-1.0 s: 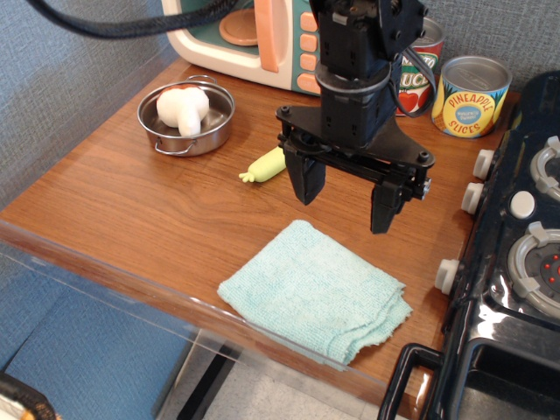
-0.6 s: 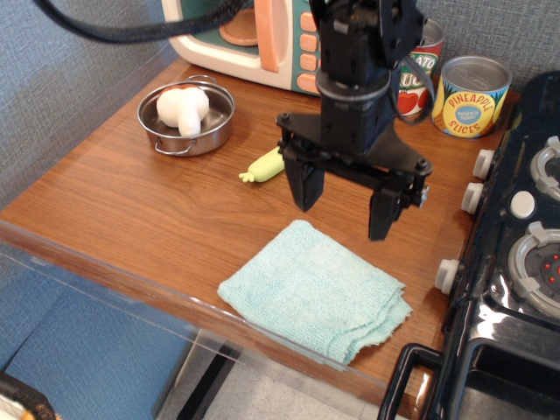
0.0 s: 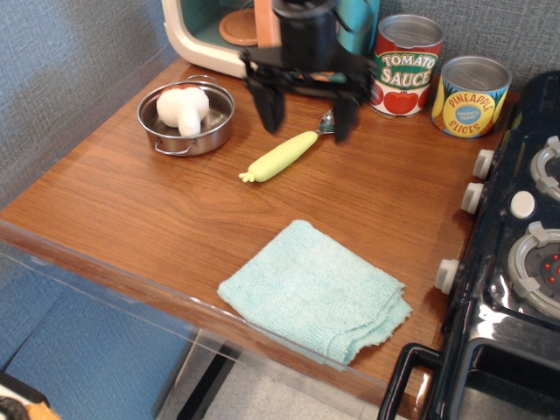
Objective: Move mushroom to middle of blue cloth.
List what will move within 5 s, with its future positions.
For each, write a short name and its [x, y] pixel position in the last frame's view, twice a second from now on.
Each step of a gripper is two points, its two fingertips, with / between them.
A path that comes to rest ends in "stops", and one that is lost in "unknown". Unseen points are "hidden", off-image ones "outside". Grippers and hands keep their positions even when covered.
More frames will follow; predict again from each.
white and brown toy mushroom: [184, 108] [184, 108] [184, 108] [183, 109] [177, 109] [179, 97] [219, 45] [283, 164] [319, 259] [316, 272] [313, 285]
black robot gripper: [272, 132]/[341, 142] [194, 72]/[256, 76] [141, 81]/[201, 84] [148, 117]/[201, 118] [161, 126]/[192, 127] [168, 109]/[190, 109] [203, 53]/[224, 54] [263, 172]/[286, 177] [298, 263]/[322, 273] [293, 260]/[336, 277] [288, 257]/[349, 281]

